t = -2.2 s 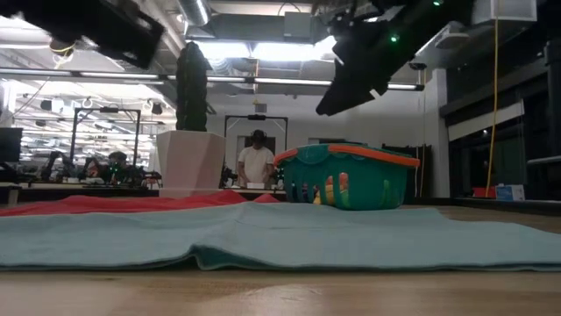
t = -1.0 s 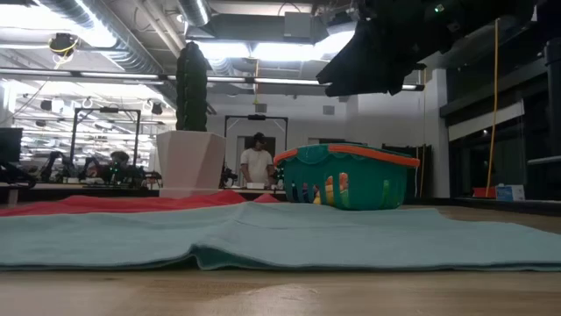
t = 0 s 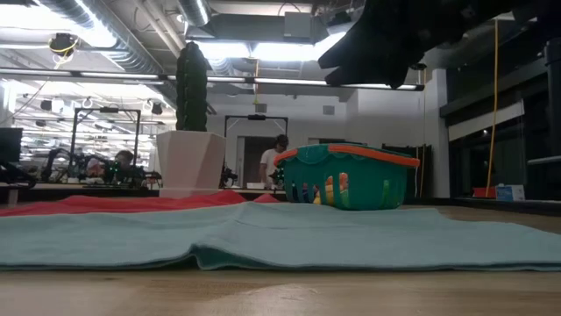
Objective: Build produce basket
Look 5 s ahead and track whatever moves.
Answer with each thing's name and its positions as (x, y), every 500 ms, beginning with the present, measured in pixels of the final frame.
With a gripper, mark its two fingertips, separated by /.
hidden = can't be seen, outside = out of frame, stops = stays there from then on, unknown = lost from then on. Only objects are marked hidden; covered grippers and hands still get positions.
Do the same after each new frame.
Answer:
robot's right gripper: (320, 64)/(325, 81) (328, 6)/(317, 34) outside/(322, 29) (336, 2)/(321, 32) stops

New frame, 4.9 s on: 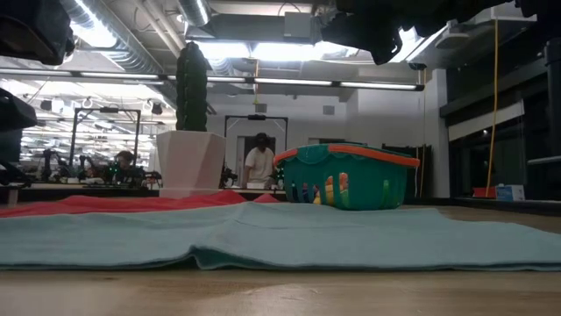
red toy produce: hidden hidden (3, 90) (1, 17) (21, 14) hidden (137, 1) (200, 6) (243, 24) (250, 30) (250, 28)
robot's left gripper: outside outside outside (3, 23)/outside (45, 15)/outside outside outside outside (254, 26)/(252, 16) (259, 30)/(256, 20) (258, 28)/(255, 18)
robot's right gripper: (336, 5)/(322, 35) (337, 5)/(322, 35) (336, 2)/(321, 32) (339, 1)/(323, 32) outside/(375, 4) outside outside outside/(353, 11) outside/(314, 9) outside/(263, 22) outside/(256, 9)

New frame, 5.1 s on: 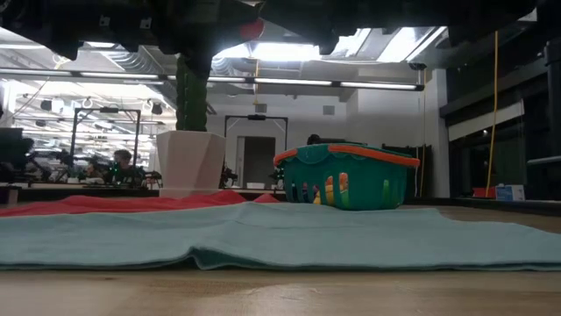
red toy produce: (250, 28) (250, 25) (250, 22) (253, 18) (266, 9) (282, 26) (330, 56) (341, 79) (341, 100) (342, 118) hidden
robot's left gripper: (258, 28)/(255, 18) (258, 26)/(255, 16) (258, 17)/(254, 6) (259, 20)/(252, 2) outside outside (218, 30)/(212, 16) (218, 65)/(223, 59) (222, 86)/(228, 83) (227, 93)/(232, 91) (228, 101)/(232, 100)
robot's right gripper: outside/(255, 9) (253, 1)/(255, 11) (253, 4)/(253, 5) (254, 4)/(254, 4) outside (281, 16)/(281, 16) (335, 46)/(335, 46) (356, 73)/(356, 73) (345, 94)/(345, 94) (346, 114)/(346, 114) (352, 109)/(352, 109)

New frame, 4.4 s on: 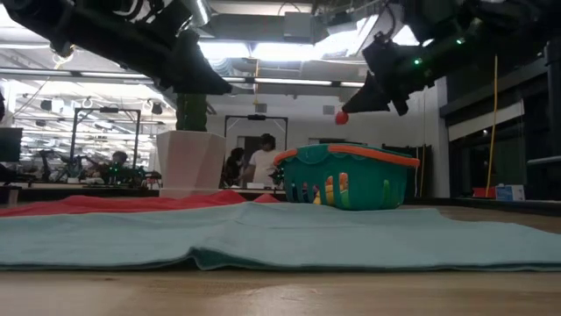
robot's left gripper: (223, 92)/(229, 90) (229, 98)/(234, 97) (227, 103)/(231, 102) (225, 108)/(229, 107) (224, 108)/(228, 108) (224, 109)/(228, 108) (227, 103)/(230, 102) (188, 66)/(185, 60) (160, 67)/(157, 61) (162, 75)/(155, 69) (163, 79)/(156, 75)
robot's right gripper: (342, 109)/(342, 109) (353, 111)/(353, 111) (346, 131)/(346, 131) (339, 162)/(339, 162) (337, 172)/(337, 172) (333, 159)/(335, 159) (332, 128)/(333, 129) (356, 80)/(355, 82) (373, 47)/(371, 50) (386, 34)/(384, 38) (423, 51)/(421, 54)

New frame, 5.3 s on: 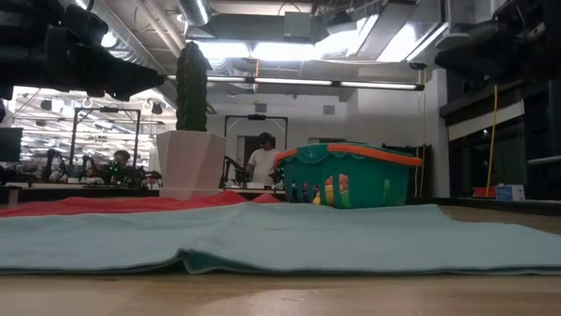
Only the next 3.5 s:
robot's left gripper: (163, 82)/(156, 77) (163, 81)/(156, 76) (162, 96)/(156, 92) stops
robot's right gripper: (438, 57)/(436, 59) (438, 68)/(435, 70) (437, 92)/(435, 94) (434, 97)/(432, 99) (434, 97)/(432, 99) (437, 82)/(436, 84) stops

